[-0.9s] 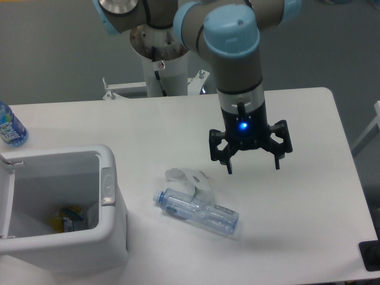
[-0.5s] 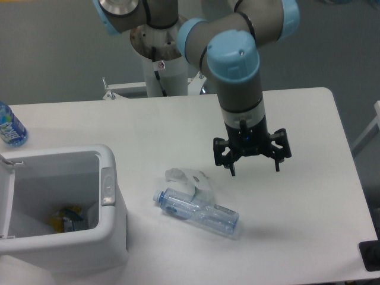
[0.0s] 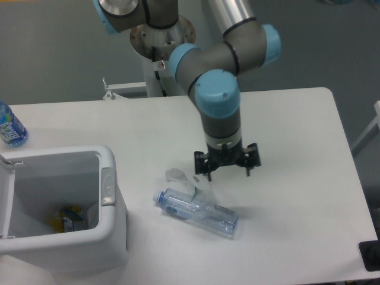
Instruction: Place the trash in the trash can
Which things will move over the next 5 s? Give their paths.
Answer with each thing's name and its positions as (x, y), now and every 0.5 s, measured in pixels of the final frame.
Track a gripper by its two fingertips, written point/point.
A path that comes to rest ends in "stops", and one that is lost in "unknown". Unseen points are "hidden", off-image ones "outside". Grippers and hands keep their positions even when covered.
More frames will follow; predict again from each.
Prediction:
crumpled white plastic wrapper: (191, 183) (191, 183) (194, 182) (204, 173) (214, 165) (208, 159) (141, 165) (96, 194) (73, 218) stops
gripper: (251, 170)/(216, 175) (218, 182)/(185, 185) (212, 179)/(191, 181) (213, 171)/(213, 171) (224, 165)/(224, 165) (235, 159)/(235, 159) (110, 153)/(110, 153) (87, 172)/(38, 164) (164, 167)/(119, 173) (230, 174)/(206, 196) (231, 195)/(211, 218)

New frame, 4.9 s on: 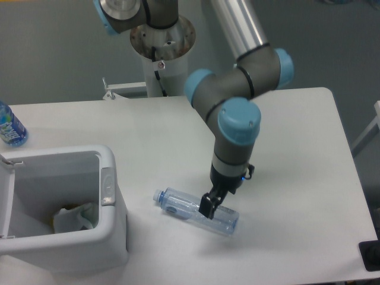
clear plastic bottle: (198, 211) (198, 211) (198, 211) (198, 211) (199, 205) (212, 203) (228, 203) (182, 192) (100, 193) (60, 211) (47, 227)
gripper: (230, 192)/(209, 215) (241, 205)/(223, 228) (243, 211)/(226, 235) (236, 214)/(220, 235) (233, 217)/(222, 232) (237, 215)/(226, 229) (282, 216)/(266, 232) (225, 196)/(195, 208) (99, 208)/(59, 213) (97, 203)/(31, 210) (244, 183)/(194, 204)

